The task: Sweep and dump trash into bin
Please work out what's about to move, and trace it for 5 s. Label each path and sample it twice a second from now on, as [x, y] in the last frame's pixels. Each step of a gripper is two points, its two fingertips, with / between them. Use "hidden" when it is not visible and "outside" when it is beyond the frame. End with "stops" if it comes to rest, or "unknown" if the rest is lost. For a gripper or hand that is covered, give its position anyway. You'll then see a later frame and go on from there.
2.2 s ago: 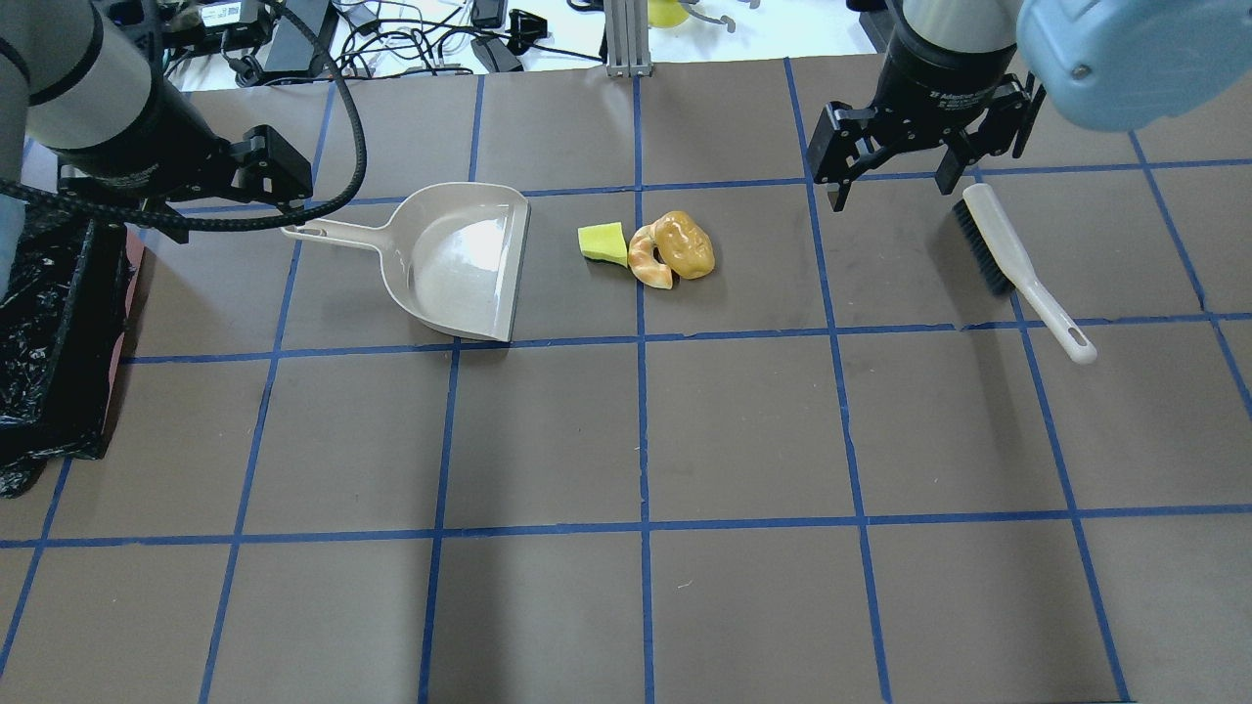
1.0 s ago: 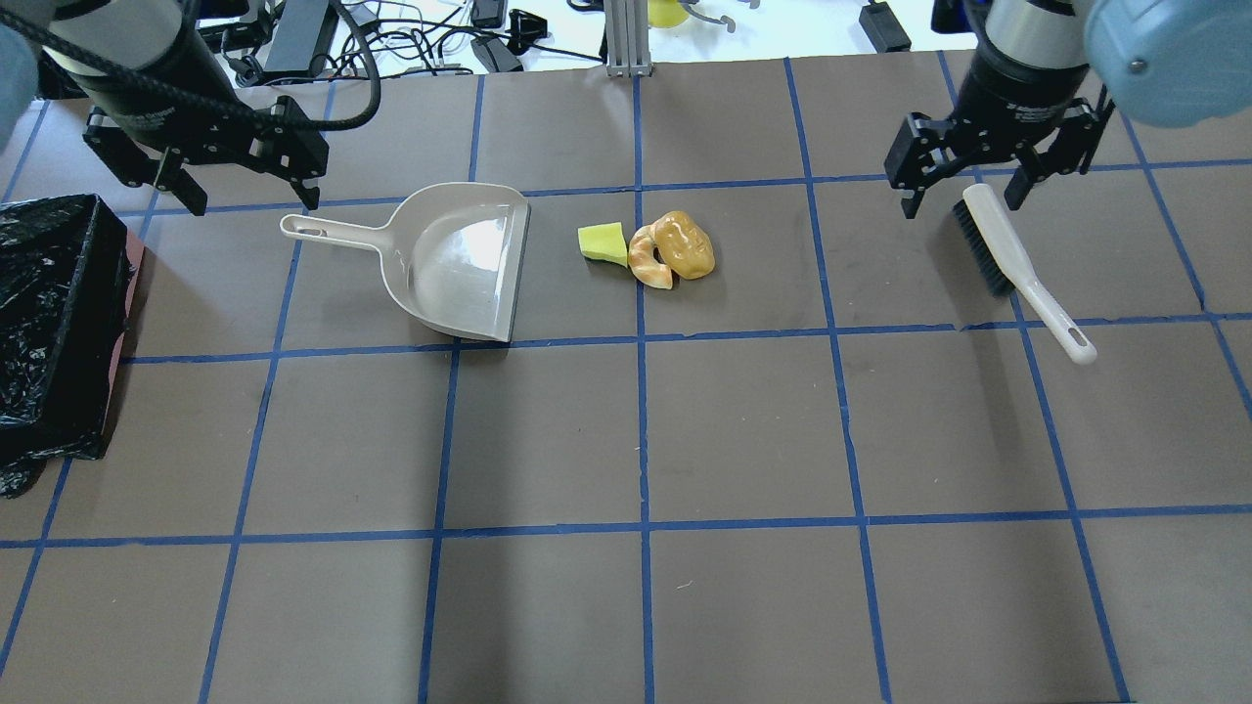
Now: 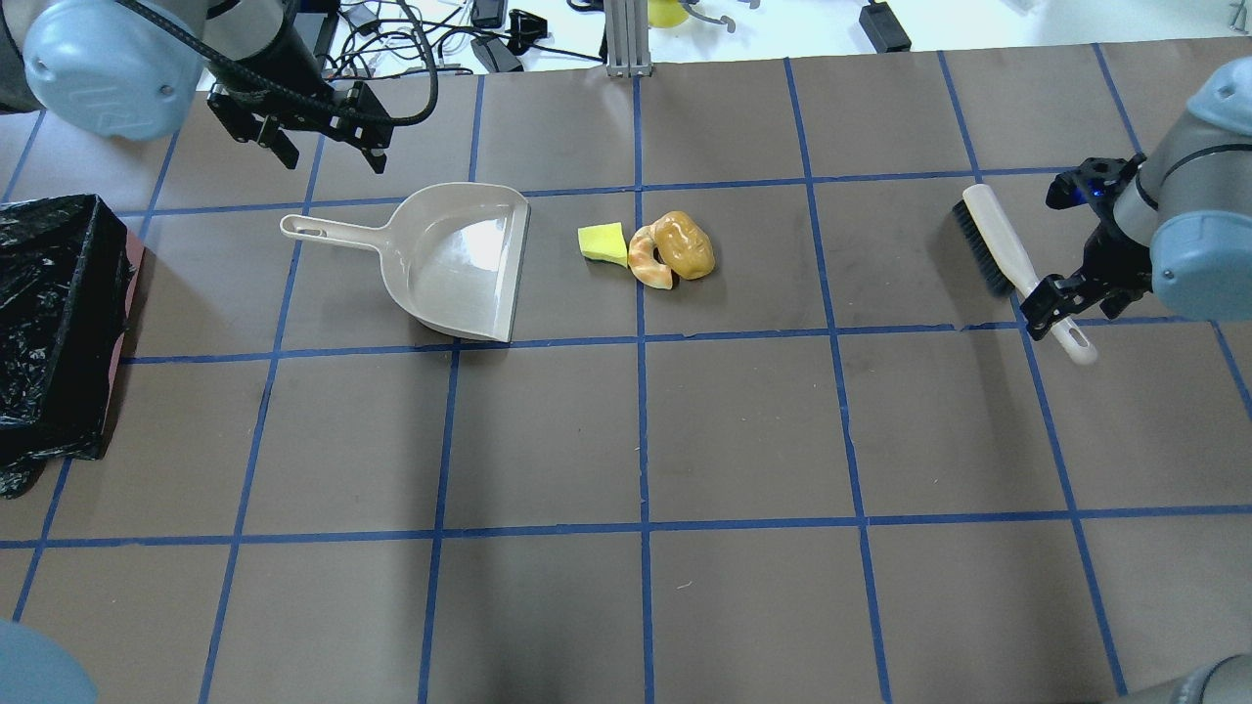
white hand brush with black bristles: [1013, 262] [1013, 261] [1014, 257] [1023, 228] [958, 218] [852, 218] [777, 223] [748, 233] [734, 241] stops
robot's left gripper: [300, 165]/[381, 168] [318, 142]/[384, 168] [326, 126]/[372, 173] [338, 135]/[360, 192] [333, 167]/[339, 215] [346, 192]/[344, 247] [349, 206]/[343, 260] [351, 212]/[344, 265] [351, 231]/[346, 266] [353, 234]/[350, 253] [360, 229]/[358, 249]
robot's right gripper: [1034, 332]/[1103, 314] [1027, 350]/[1090, 331] [1058, 338]/[1078, 332] [1071, 309]/[1093, 304] [981, 300]/[1006, 295] [831, 290]/[854, 288] [764, 304]/[786, 301] [742, 312]/[764, 309] stops

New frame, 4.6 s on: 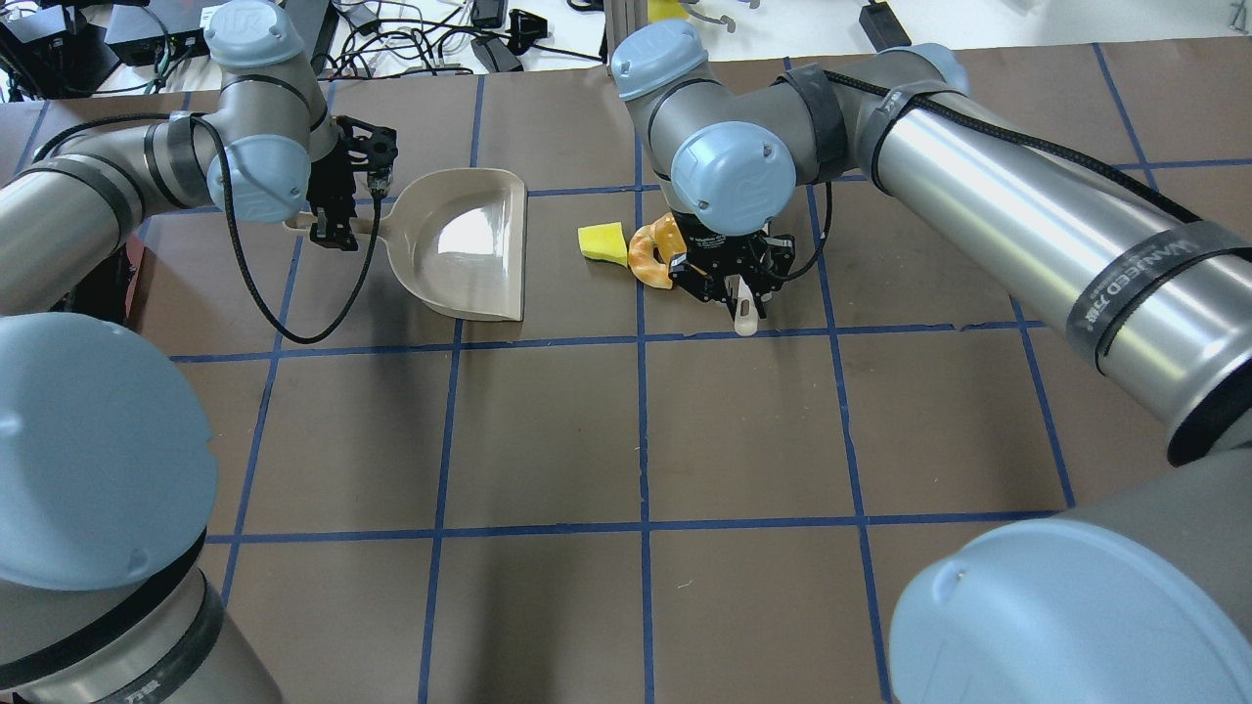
white hand brush with black bristles: [734, 242] [734, 242] [730, 246] [721, 249] [688, 253] [655, 257] [625, 251] [597, 260] [572, 270] [547, 274] [521, 272]
yellow sponge: [603, 242] [603, 242] [603, 242] [599, 240] [585, 231] [571, 222] [554, 211] hidden hidden hidden hidden
small croissant: [648, 258] [648, 258] [648, 258] [643, 257] [623, 252] [602, 248] [578, 241] [552, 237] hidden hidden hidden
golden-brown bread roll: [683, 244] [683, 244] [683, 244] [683, 244] hidden hidden hidden hidden hidden [503, 244] [489, 242]
robot's right gripper: [740, 317]/[762, 315] [740, 315]/[762, 313] [736, 321]/[758, 319] [735, 325]/[756, 323] [703, 330]/[723, 330] [658, 335]/[679, 335] [623, 326]/[643, 328] [596, 331]/[615, 333] [566, 349]/[586, 350] [542, 351]/[562, 353] [514, 348]/[534, 350]

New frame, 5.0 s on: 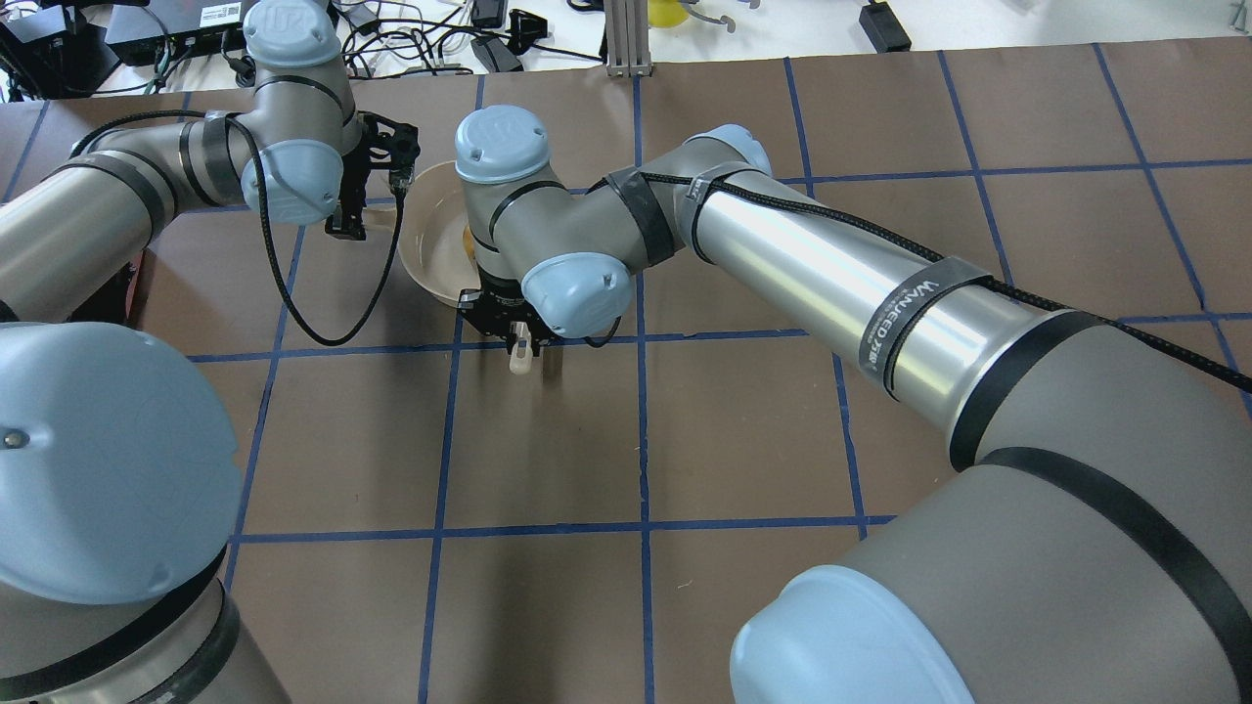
beige dustpan: [450, 233] [450, 233] [450, 233] [450, 231] [446, 223] [441, 212] [427, 198] [334, 174] [228, 174] [91, 189] [5, 207]
white hand brush with black bristles: [520, 272] [493, 268] [476, 260] [515, 267] [627, 252] [775, 226] [888, 214] [978, 240] [1014, 254] [1010, 254] [1004, 254]
yellow sponge: hidden hidden hidden hidden hidden hidden [485, 153] [401, 129] [304, 127] [182, 135] hidden
small croissant: hidden hidden hidden [472, 219] [473, 211] [476, 200] [470, 186] [379, 162] [277, 160] [148, 170] hidden
golden-brown bread roll: [489, 242] [466, 242] hidden [456, 242] [455, 236] [453, 226] [443, 213] [349, 189] [238, 191] [91, 205] hidden
robot's left gripper: [362, 222]/[359, 241] [361, 221]/[359, 241] [362, 220]/[359, 240] [363, 220]/[361, 240] [362, 219]/[360, 239] [357, 209]/[355, 229] [323, 180]/[320, 200] [233, 155]/[228, 176] [121, 156]/[112, 177] outside outside
robot's right gripper: [513, 348]/[533, 350] [477, 346]/[498, 349] [451, 338]/[472, 344] [497, 356]/[517, 360] [604, 324]/[625, 328] [759, 294]/[781, 298] [913, 298]/[936, 299] [1010, 326]/[1033, 323] [1038, 336]/[1061, 334] stops

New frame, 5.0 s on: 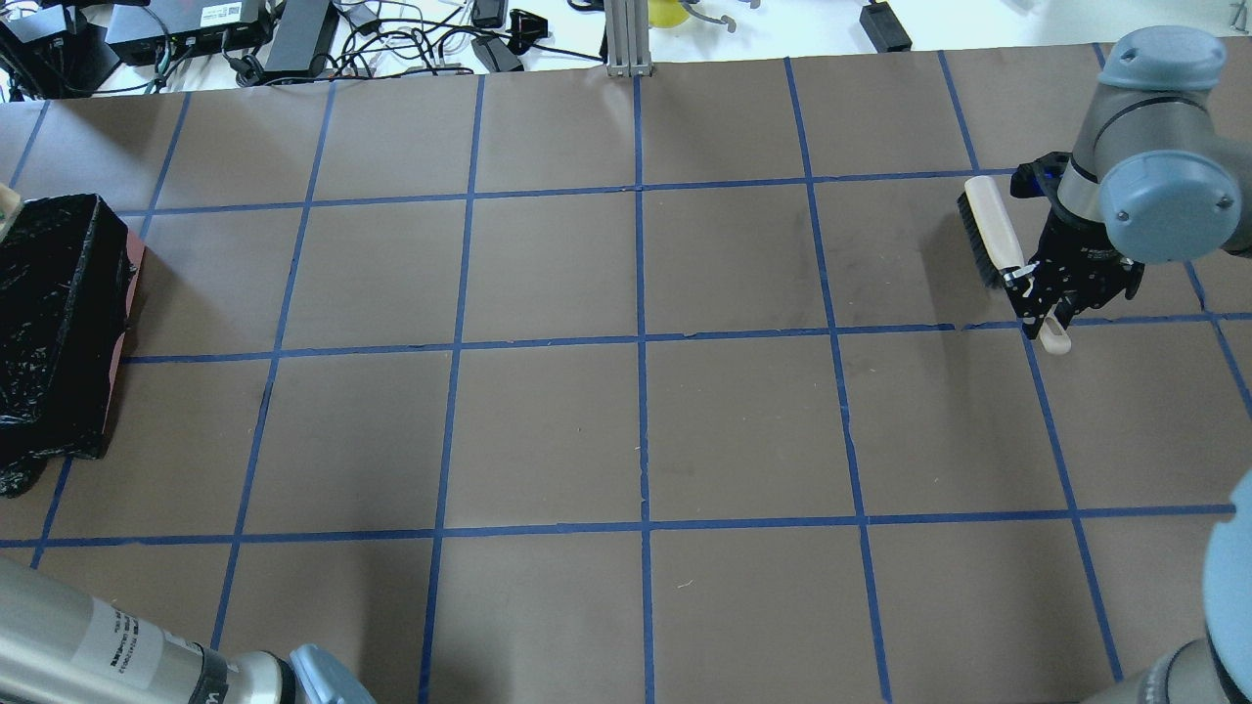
beige dustpan: [4, 207] hidden hidden hidden hidden hidden hidden [27, 217] [259, 175] [366, 183] [415, 198]
robot's left gripper: outside outside outside outside outside outside outside outside [146, 145]/[139, 168] [287, 154]/[282, 175] [339, 184]/[334, 204]
robot's right gripper: [1028, 336]/[1051, 333] [1029, 335]/[1051, 333] [1027, 336]/[1050, 334] [1026, 334]/[1054, 331] [1019, 323]/[1079, 317] [1063, 258]/[1159, 248] [1095, 212]/[1208, 203] [930, 197]/[1043, 190] [862, 204]/[971, 194] stops

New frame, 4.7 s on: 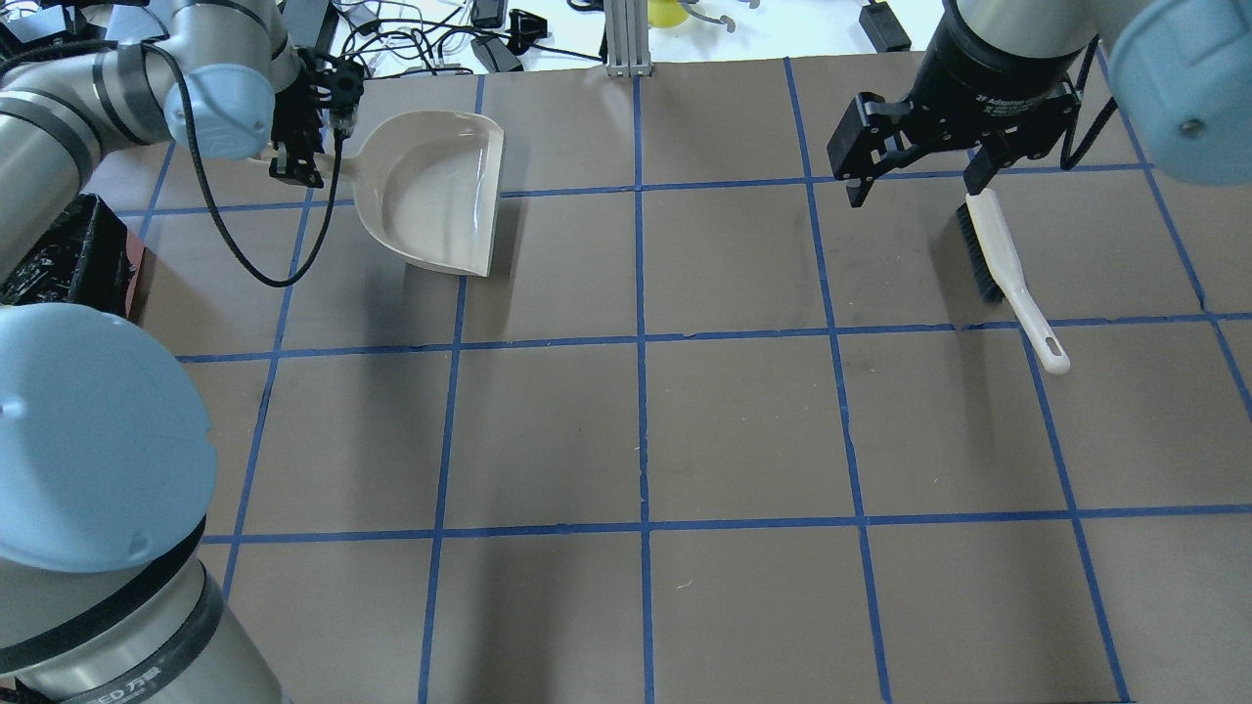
beige dustpan: [411, 188] [419, 206] [427, 225] [427, 234] stops
robot's left gripper: [322, 170]/[318, 190] [339, 189]/[335, 209] [337, 208]/[334, 227] [335, 215]/[332, 235] [336, 211]/[332, 241] [326, 168]/[319, 219] [301, 128]/[297, 183] [300, 107]/[306, 171] [319, 135]/[340, 197] [328, 155]/[384, 197] [350, 161]/[431, 183]

